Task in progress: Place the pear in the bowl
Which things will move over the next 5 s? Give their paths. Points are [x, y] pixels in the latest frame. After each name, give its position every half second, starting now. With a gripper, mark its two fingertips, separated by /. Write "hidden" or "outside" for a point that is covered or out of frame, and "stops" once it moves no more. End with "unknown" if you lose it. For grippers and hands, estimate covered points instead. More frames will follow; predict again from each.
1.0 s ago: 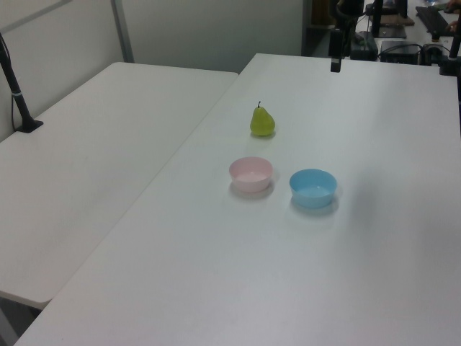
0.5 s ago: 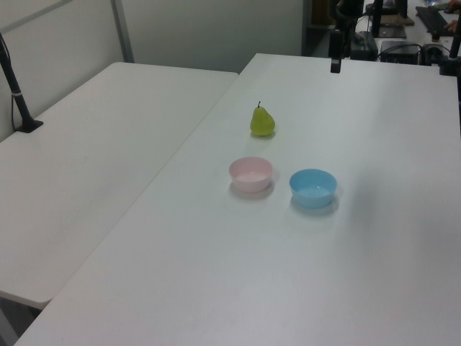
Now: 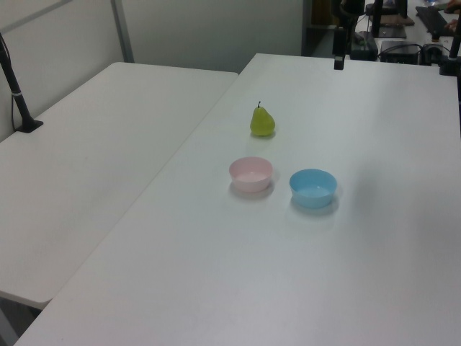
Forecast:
green pear: [262, 122] [262, 122] [262, 122] [262, 122] [262, 122] [260, 117] [256, 116] [255, 135] [255, 150] [253, 163] [256, 168]
gripper: [345, 55]/[338, 69] [333, 57]/[325, 71] [297, 85]/[288, 99] [276, 107]/[267, 122] [268, 115]/[259, 129] [263, 114]/[256, 125] [258, 112]/[251, 122] [258, 131]/[250, 142] [257, 148]/[249, 160] [255, 159]/[247, 171] [255, 148]/[242, 165]

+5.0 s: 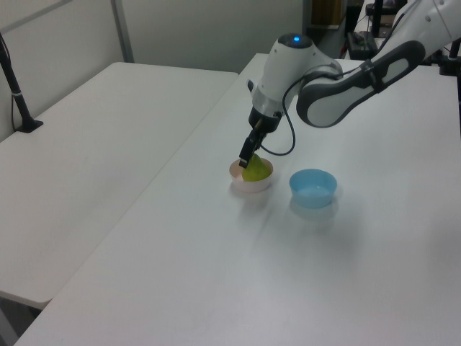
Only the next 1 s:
gripper: [255, 149]/[243, 166] [286, 100]/[274, 117] [338, 57]/[330, 74]

